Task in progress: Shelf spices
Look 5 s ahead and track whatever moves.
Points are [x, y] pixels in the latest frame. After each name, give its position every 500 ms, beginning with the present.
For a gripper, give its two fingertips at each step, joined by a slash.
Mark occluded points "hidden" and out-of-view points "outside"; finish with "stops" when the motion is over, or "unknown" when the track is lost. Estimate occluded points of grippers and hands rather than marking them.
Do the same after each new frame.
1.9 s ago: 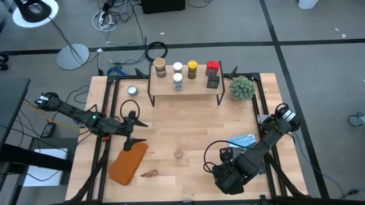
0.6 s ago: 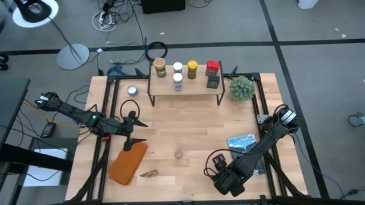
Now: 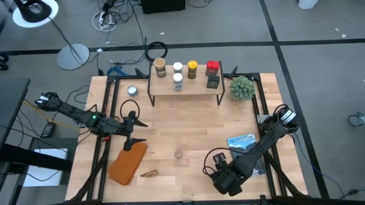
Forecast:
robot's right gripper: [222, 180]/[218, 171] [214, 170]/[211, 161] [204, 132]/[202, 123] [197, 96]/[196, 88] [197, 84]/[197, 77] [195, 84]/[195, 77] [194, 83]/[195, 76] [194, 83]/[194, 75] [194, 83]/[194, 76] [194, 84]/[194, 76] [194, 87]/[193, 79]

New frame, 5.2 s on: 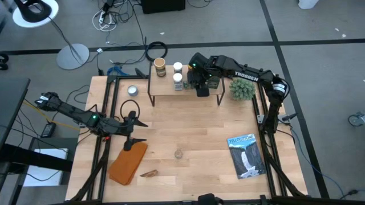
green-capped spice jar: [189, 85] [189, 85] [188, 85] [187, 85] [187, 84] [188, 85] [189, 85] [190, 86] [191, 86] [193, 92] [199, 115]
robot's right gripper: [194, 88]/[193, 80] [193, 89]/[193, 81] [191, 87]/[190, 80] [191, 87]/[191, 79] [191, 88]/[191, 78] [189, 88]/[190, 76] [189, 91]/[190, 79] [191, 92]/[192, 81] [192, 93]/[193, 86] [194, 97]/[195, 89] [197, 123]/[199, 116]

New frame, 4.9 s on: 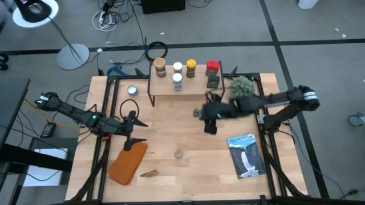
green-capped spice jar: [199, 113] [197, 122] [185, 127] [187, 128] [187, 130] [188, 132] [189, 133] [189, 133] [189, 133] [189, 133] [190, 129]
robot's right gripper: [200, 119]/[202, 111] [194, 127]/[196, 120] [180, 130]/[183, 123] [184, 131]/[187, 123] [185, 132]/[188, 125] [185, 135]/[188, 128] [185, 136]/[189, 125] [190, 139]/[198, 126] [192, 158]/[196, 144] [184, 154]/[189, 141] [188, 144]/[196, 132]

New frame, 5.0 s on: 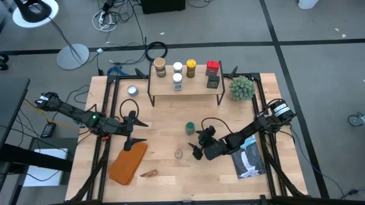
green-capped spice jar: [190, 129] [190, 129] [190, 129] [190, 129] [190, 129] [191, 128] [191, 126] [190, 116] [189, 97] [193, 86] [194, 80]
robot's right gripper: [188, 144]/[196, 132] [189, 150]/[196, 139] [190, 152]/[196, 141] [191, 147]/[199, 137] [188, 136]/[197, 128] [186, 131]/[195, 124] [188, 128]/[193, 124] [185, 123]/[190, 118] [184, 100]/[191, 96] [190, 87]/[197, 85] [190, 81]/[198, 80]

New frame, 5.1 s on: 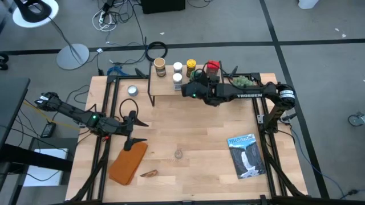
robot's right gripper: [190, 81]/[198, 79] [189, 81]/[197, 79] [188, 81]/[196, 79] [187, 81]/[197, 79] [184, 83]/[195, 79] [186, 84]/[197, 79] [188, 100]/[198, 95] [189, 94]/[197, 91] [190, 90]/[198, 87] [189, 92]/[197, 89] [189, 116]/[195, 110]

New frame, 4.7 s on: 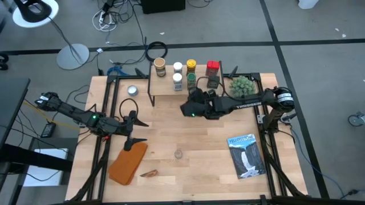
small clear glass jar: [179, 154] [179, 154] [179, 154] [179, 154] [179, 154] [179, 154] [178, 154] [174, 158] stops
robot's right gripper: [188, 98]/[196, 94] [189, 131]/[195, 124] [194, 151]/[198, 143] [197, 160]/[201, 151] [194, 163]/[197, 155] [191, 163]/[193, 155] [183, 162]/[185, 154] [179, 160]/[181, 153] [178, 160]/[181, 152] [182, 168]/[185, 162] [170, 176]/[172, 172]

